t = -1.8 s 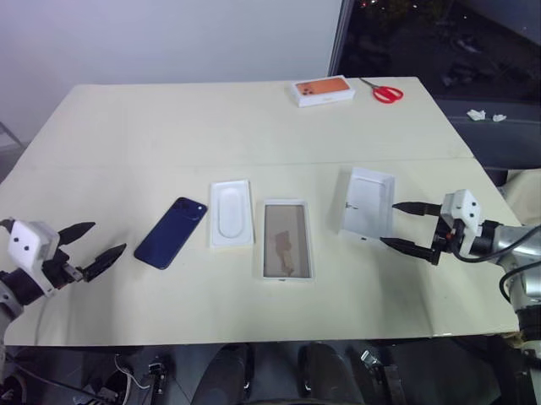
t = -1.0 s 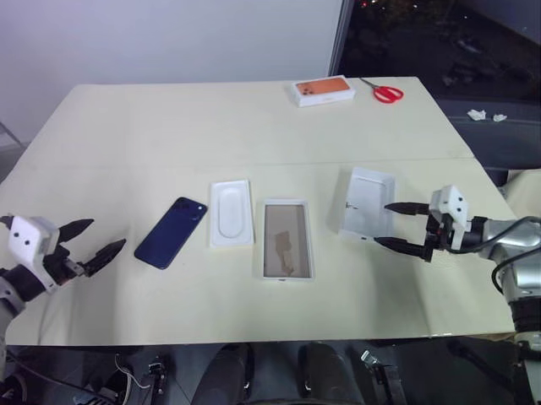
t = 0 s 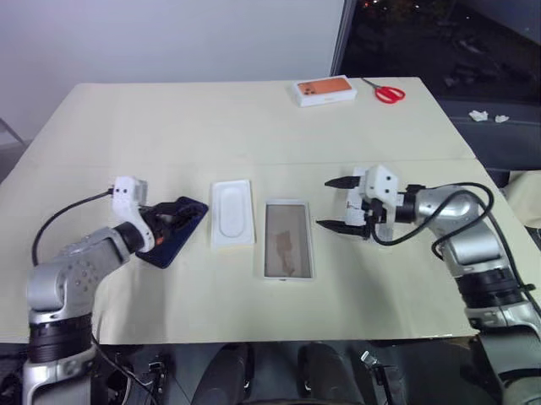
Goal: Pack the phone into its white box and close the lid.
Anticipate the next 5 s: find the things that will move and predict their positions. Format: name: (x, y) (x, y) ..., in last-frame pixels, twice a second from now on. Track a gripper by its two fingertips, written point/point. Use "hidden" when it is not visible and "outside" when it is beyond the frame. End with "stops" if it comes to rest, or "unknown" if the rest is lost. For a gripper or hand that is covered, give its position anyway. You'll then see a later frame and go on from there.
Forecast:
white moulded insert tray: (232, 213) (232, 213) (240, 212) (251, 209) (241, 201) (231, 193) (232, 193) (237, 198) (239, 208) (240, 217) (246, 224)
white box base with brown interior: (287, 240) (287, 240) (291, 240) (298, 241) (298, 241) (298, 241) (298, 242) (283, 238) (271, 235) (259, 232) (254, 230)
left gripper: (183, 205)/(201, 208) (223, 222)/(229, 219) (229, 221)/(234, 218) (233, 220)/(238, 217) (223, 214)/(227, 211) (212, 207)/(216, 205) (213, 208)/(216, 205) (217, 213)/(221, 210) (218, 221)/(221, 219) (219, 229)/(222, 227) (224, 234)/(228, 231)
right gripper: (324, 184)/(315, 222) (323, 182)/(314, 219) (322, 180)/(313, 218) (321, 181)/(312, 219) (313, 190)/(304, 227) (304, 200)/(296, 236) (301, 202)/(295, 224) (301, 197)/(297, 204) (305, 185)/(299, 195) (309, 172)/(301, 187) (311, 175)/(302, 191)

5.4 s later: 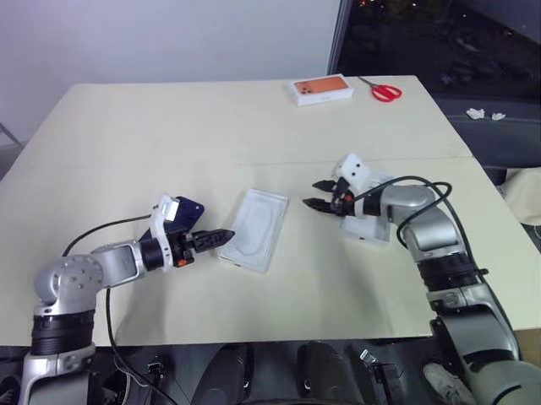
white moulded insert tray: (254, 229) (254, 230) (255, 230) (273, 227) stops
white box base with brown interior: (254, 230) (254, 230) (254, 230) (274, 228) stops
left gripper: (231, 235)/(235, 233) (222, 229)/(226, 227) (216, 236)/(219, 235) (248, 241)/(250, 240) (242, 239)/(244, 237) (226, 235)/(229, 233) (215, 228)/(218, 227) (177, 216)/(186, 215) (154, 220)/(165, 218) (149, 233)/(157, 228) (164, 238)/(174, 233)
right gripper: (312, 185)/(302, 201) (302, 197)/(295, 209) (295, 226)/(294, 228) (294, 210)/(294, 212) (282, 214)/(282, 216) (267, 223)/(266, 226) (260, 211)/(258, 213) (243, 193)/(237, 208) (220, 207)/(214, 225) (200, 238)/(198, 248) (200, 240)/(198, 250)

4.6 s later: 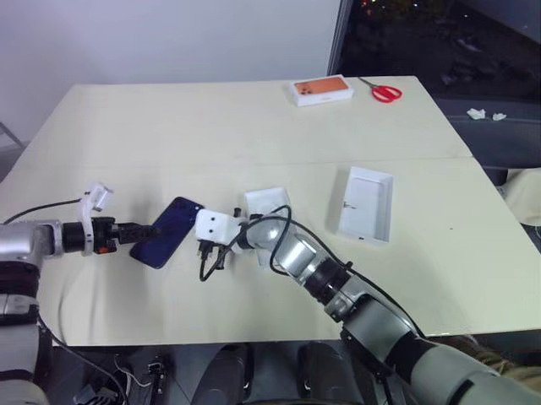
dark blue phone: (168, 233) (175, 235) (181, 237) (182, 237) (182, 237) (187, 236) (195, 235) (200, 234) (201, 226) (203, 219) (220, 209)
white moulded insert tray: (276, 228) (276, 228) (276, 228) (274, 227) (272, 227) (270, 227) (271, 226) (273, 227) (262, 220) (252, 214) (249, 213)
white box base with brown interior: (276, 229) (276, 229) (276, 229) (274, 229) (272, 229) (270, 228) (271, 227) (273, 229) (262, 222) (252, 216) (249, 214)
left gripper: (152, 235)/(162, 230) (167, 239)/(176, 234) (180, 241)/(188, 236) (180, 243)/(187, 238) (180, 245)/(186, 240) (184, 245)/(190, 240) (194, 243)/(199, 238) (198, 242)/(203, 238) (200, 235)/(205, 231) (202, 228)/(207, 223) (218, 218)/(224, 213)
right gripper: (200, 239)/(199, 249) (200, 240)/(198, 250) (200, 240)/(198, 251) (222, 233)/(220, 248) (244, 225)/(241, 246) (262, 233)/(262, 258) (270, 250)/(274, 275) (271, 254)/(272, 267) (261, 237)/(258, 259) (251, 219)/(244, 251) (276, 203)/(265, 234)

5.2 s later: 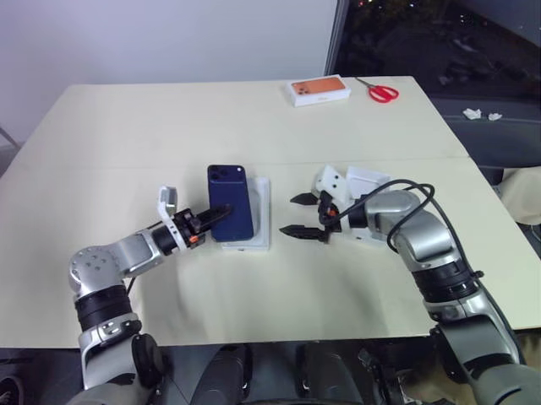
dark blue phone: (230, 203) (237, 206) (247, 211) (250, 210) (249, 211) (248, 213) (248, 213) (248, 213) (250, 213) (253, 213) (276, 213)
white moulded insert tray: (248, 213) (248, 213) (249, 213) (249, 213) (249, 213) (249, 213) (249, 213) (249, 213) (250, 213) (254, 213) (276, 214)
white box base with brown interior: (248, 214) (248, 214) (249, 214) (249, 214) (249, 214) (249, 214) (249, 214) (249, 214) (250, 214) (254, 215) (276, 215)
left gripper: (228, 213)/(233, 208) (232, 214)/(238, 205) (237, 216)/(245, 204) (236, 215)/(244, 200) (229, 211)/(234, 201) (212, 204)/(217, 200) (204, 208)/(208, 205) (214, 221)/(216, 218) (227, 225)/(229, 223) (230, 225)/(232, 223) (253, 227)/(254, 224)
right gripper: (290, 201)/(279, 230) (291, 199)/(279, 227) (291, 198)/(280, 227) (291, 199)/(280, 228) (291, 199)/(279, 229) (290, 201)/(280, 226) (286, 208)/(283, 214) (286, 210)/(285, 212) (284, 211)/(283, 213) (283, 211)/(282, 213) (298, 213)/(298, 215)

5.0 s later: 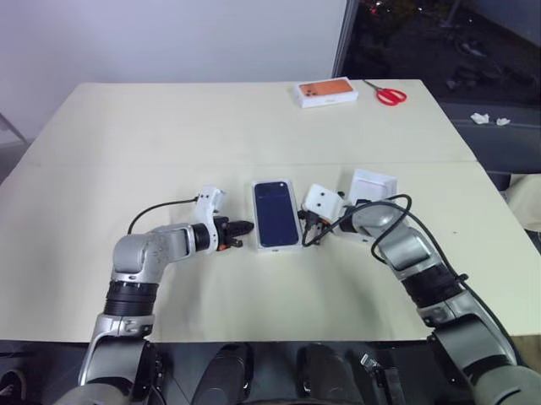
dark blue phone: (276, 213) (300, 212) (303, 211) (305, 211) (302, 211) stops
white moulded insert tray: (276, 214) (300, 213) (303, 212) (305, 212) (302, 212) stops
white box base with brown interior: (276, 215) (300, 213) (303, 213) (305, 213) (303, 212) stops
white box lid: (370, 208) (380, 210) (380, 210) (381, 209) (382, 206) (383, 204) (384, 203) (385, 203) (385, 202) (383, 197) (359, 184)
left gripper: (253, 227)/(254, 224) (277, 224)/(279, 222) (278, 222)/(279, 220) (275, 222)/(276, 220) (250, 213)/(254, 215) (208, 192)/(224, 208) (201, 194)/(219, 218) (204, 194)/(223, 220) stops
right gripper: (298, 213)/(298, 215) (323, 213)/(322, 215) (327, 213)/(327, 216) (331, 215)/(330, 217) (341, 211)/(338, 216) (352, 186)/(339, 204) (350, 190)/(336, 216) (352, 198)/(341, 223) (353, 201)/(337, 219) (358, 207)/(355, 212) (337, 193)/(339, 198)

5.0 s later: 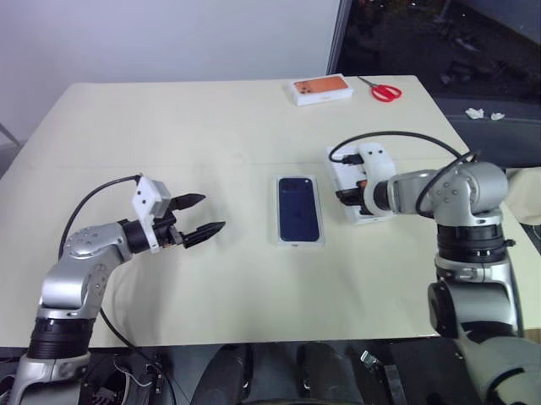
white box lid: (359, 184) (248, 145) (251, 165) (254, 184) (258, 196) (238, 219) stops
left gripper: (206, 196)/(226, 223) (189, 173)/(212, 192) (194, 176)/(217, 193) (200, 178)/(222, 193) (227, 196)/(230, 198) (226, 200)/(228, 202) (205, 208)/(207, 210) (194, 220)/(197, 222) (208, 234)/(211, 235) (210, 229)/(213, 231) (212, 228)/(215, 230)
right gripper: (337, 193)/(339, 198) (236, 159)/(241, 164) (239, 176)/(244, 181) (243, 193)/(248, 197) (244, 202)/(251, 208) (238, 211)/(250, 226) (254, 204)/(247, 223) (260, 202)/(244, 219) (251, 213)/(246, 220) (257, 208)/(245, 226) (260, 215)/(246, 235)

